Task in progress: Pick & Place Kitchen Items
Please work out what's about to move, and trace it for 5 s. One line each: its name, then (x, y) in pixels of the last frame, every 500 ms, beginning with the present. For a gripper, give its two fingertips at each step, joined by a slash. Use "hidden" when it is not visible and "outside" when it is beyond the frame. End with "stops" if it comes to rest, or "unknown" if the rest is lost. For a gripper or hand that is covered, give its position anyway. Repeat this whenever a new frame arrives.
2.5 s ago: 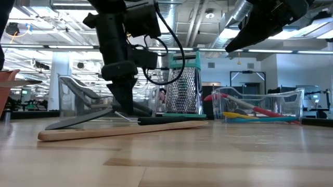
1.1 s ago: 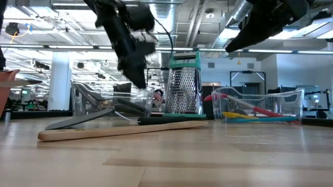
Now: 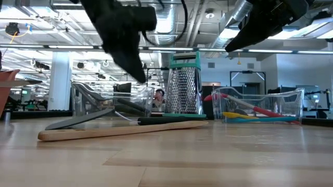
black-handled gray spatula: (119, 119) (118, 119) (117, 119) (117, 119) (116, 119) (116, 118) (121, 87) (126, 55) (128, 33) (120, 51) (119, 73)
robot's left gripper: (144, 81)/(145, 79) (135, 107)/(135, 108) (120, 120)/(120, 122) (120, 123)/(120, 124) (122, 124)/(122, 124) (123, 123)/(123, 124) (126, 120)/(126, 120) (141, 62)/(141, 62) (133, 33)/(133, 33) (126, 50)/(127, 50) (126, 72)/(126, 72)

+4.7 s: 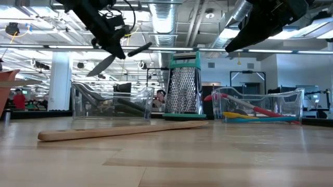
black-handled gray spatula: (117, 58) (120, 83) (116, 86) (114, 87) (110, 88) (104, 96) stops
clear plastic bin: (112, 102) (112, 102) (110, 102) (109, 102) (105, 102) (97, 102) stops
dark gray serving spoon: (108, 100) (108, 100) (107, 100) (105, 100) (101, 100) (94, 99) stops
robot's left gripper: (124, 57)/(124, 57) (125, 82)/(126, 82) (124, 87)/(125, 87) (124, 84)/(124, 84) (120, 85)/(122, 85) (115, 93)/(118, 94) (120, 76)/(123, 77) (138, 60)/(139, 59) (163, 41)/(163, 41) (164, 61)/(164, 61) (167, 55)/(168, 55)

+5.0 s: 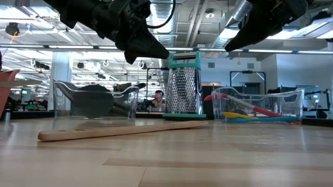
wooden slotted spoon: (124, 130) (124, 130) (124, 130) (124, 130) (124, 130) (131, 126) (147, 120) (159, 120) stops
robot's left gripper: (167, 55)/(168, 55) (159, 55)/(159, 54) (144, 38)/(144, 37) (119, 62)/(119, 62) (111, 83)/(110, 83) (114, 82)/(114, 82) (115, 82)/(115, 82) (113, 103)/(113, 103) (122, 106)/(122, 106) (118, 109)/(117, 110) (127, 84)/(127, 83)
robot's right gripper: (226, 50)/(226, 50) (225, 49)/(225, 49) (212, 48)/(212, 48) (190, 73)/(190, 73) (183, 108)/(183, 108) (194, 128)/(194, 128) (208, 126)/(208, 126) (218, 128)/(218, 128) stops

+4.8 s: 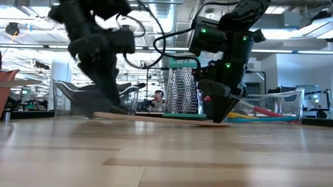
robot's left gripper: (119, 105)/(118, 104) (118, 73)/(118, 72) (114, 78)/(114, 78) (117, 99)/(117, 99) (117, 101)/(119, 100) (111, 111)/(113, 111) (112, 124)/(114, 124) (115, 128)/(117, 128) (117, 127)/(118, 127) (118, 127)/(118, 127) (120, 126)/(120, 127)
robot's right gripper: (216, 127)/(216, 127) (216, 127)/(216, 127) (215, 127)/(215, 127) (214, 126)/(214, 126) (213, 126)/(213, 126) (213, 126)/(213, 126) (210, 125)/(210, 125) (209, 125)/(209, 125) (209, 125)/(209, 125) (210, 125)/(210, 125) (216, 114)/(216, 114)

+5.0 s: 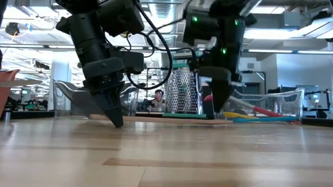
wooden slotted spoon: (161, 121) (169, 79) (178, 38) (181, 29) (182, 29) (179, 26) (178, 26) (182, 38) (219, 30) (236, 27) (248, 24)
robot's left gripper: (120, 126)/(120, 127) (133, 103)/(133, 104) (153, 52)/(154, 52) (155, 49)/(156, 50) (156, 49)/(157, 50) (156, 49)/(157, 50) (157, 50)/(159, 50) (155, 46)/(159, 46) (155, 43)/(159, 43) stops
robot's right gripper: (216, 114)/(216, 114) (230, 56)/(230, 56) (225, 35)/(225, 35) (209, 33)/(210, 34) (185, 18)/(194, 32) (183, 21)/(185, 25) (182, 19)/(183, 21) (187, 21)/(187, 22) (218, 12)/(219, 12) (243, 16)/(244, 16) (247, 12)/(248, 12)

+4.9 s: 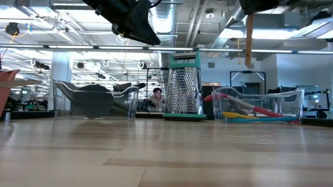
wooden slotted spoon: (250, 25) (240, 18) (236, 18) (252, 47) (251, 78) (252, 95) (250, 101) stops
robot's left gripper: (155, 43)/(159, 43) (155, 43)/(159, 43) (155, 44)/(159, 43) (155, 46)/(159, 46) (155, 46)/(159, 46) (152, 52)/(156, 52) (150, 55)/(154, 55) (152, 52)/(155, 53) (150, 12)/(150, 12) outside outside
robot's right gripper: (247, 13)/(248, 12) (229, 0)/(230, 1) outside (247, 47)/(247, 47) (243, 80)/(244, 80) (245, 95)/(245, 95) (244, 76)/(247, 72) (236, 38)/(236, 38) (217, 13)/(217, 13) (233, 1)/(233, 1) outside

